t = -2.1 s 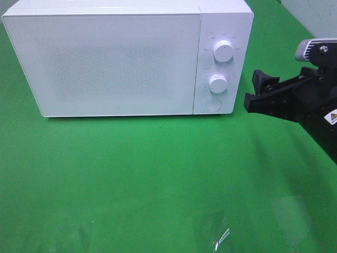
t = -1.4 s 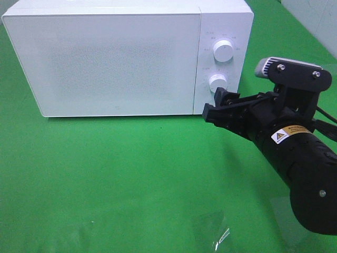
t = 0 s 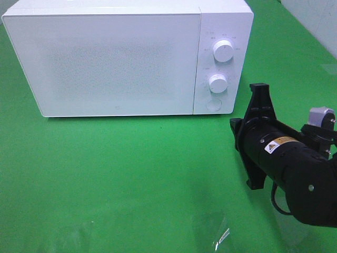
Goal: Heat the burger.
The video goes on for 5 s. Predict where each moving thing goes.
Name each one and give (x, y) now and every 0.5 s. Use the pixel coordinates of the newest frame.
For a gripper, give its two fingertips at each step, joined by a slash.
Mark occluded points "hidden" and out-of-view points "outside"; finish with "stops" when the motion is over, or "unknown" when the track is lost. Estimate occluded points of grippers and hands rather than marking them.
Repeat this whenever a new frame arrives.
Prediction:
white microwave door: (108, 64) (108, 64) (108, 64) (108, 64) (108, 64) (108, 64) (95, 79) (73, 103) (63, 113) (62, 114) (61, 115)
right gripper: (233, 121)/(232, 125) (225, 110)/(224, 114) (218, 104)/(218, 108) (213, 102)/(213, 107) (212, 102)/(211, 106) (212, 102)/(211, 106) (212, 102)/(211, 106) (211, 102)/(211, 106) (210, 107)/(210, 112) (208, 116)/(208, 121) (202, 118)/(203, 123)

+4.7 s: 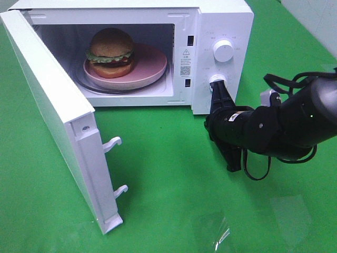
right gripper: (207, 121)/(207, 125) (198, 117)/(199, 121) (201, 119)/(203, 123) (215, 118)/(214, 122) (214, 112)/(218, 119) (217, 107)/(221, 115) (212, 100)/(215, 111) (195, 92)/(195, 104) (178, 87)/(177, 102) (161, 84)/(159, 101) (146, 81)/(143, 100)

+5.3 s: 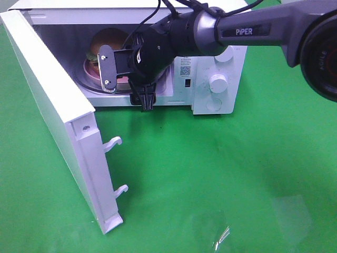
pink plate: (125, 67) (125, 67) (126, 67) (128, 68) (130, 68) (129, 72) (128, 76) (131, 81) (141, 89) (155, 98) (164, 108)
burger with lettuce: (111, 53) (111, 53) (112, 54) (112, 55) (113, 57) (111, 62) (108, 67) (109, 72) (119, 77) (134, 82) (141, 90)
right gripper: (140, 79)/(135, 100) (138, 80)/(132, 101) (137, 81)/(131, 99) (137, 81)/(133, 95) (136, 82)/(135, 91) (143, 86)/(142, 94) (150, 90)/(150, 98) (158, 96)/(159, 103) (170, 104)/(171, 111) (185, 114)/(186, 122) (200, 125)/(201, 133)

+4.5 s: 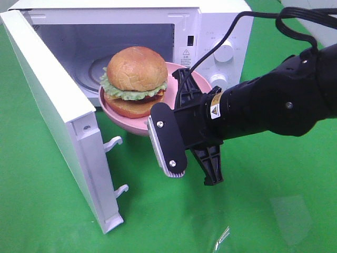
pink plate: (156, 99) (165, 108) (188, 127) (241, 132) (280, 127) (314, 121) (335, 117) hidden hidden hidden hidden
burger with lettuce: (135, 82) (141, 91) (168, 108) (215, 110) (259, 105) (301, 99) (326, 95) hidden hidden hidden hidden
right gripper: (186, 115)/(187, 122) (201, 125)/(202, 133) (231, 148)/(232, 157) (285, 151)/(286, 161) outside outside outside outside outside outside outside

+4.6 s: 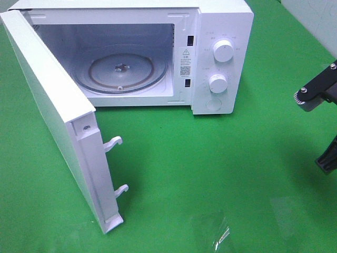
right gripper: outside outside outside (334, 177)/(332, 184) (332, 176)/(326, 185) (331, 175)/(320, 185) (328, 172)/(311, 181) (318, 160)/(293, 163) outside outside outside

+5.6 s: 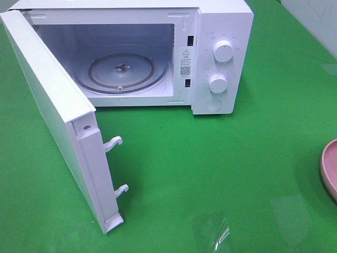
white microwave door: (61, 115) (61, 115) (61, 115) (61, 115) (61, 115) (61, 115) (61, 115) (61, 115) (64, 112) (80, 99) (96, 85)
left gripper: outside outside outside outside outside outside outside outside (23, 94)/(22, 121) (53, 88)/(56, 113) (83, 82)/(90, 104)

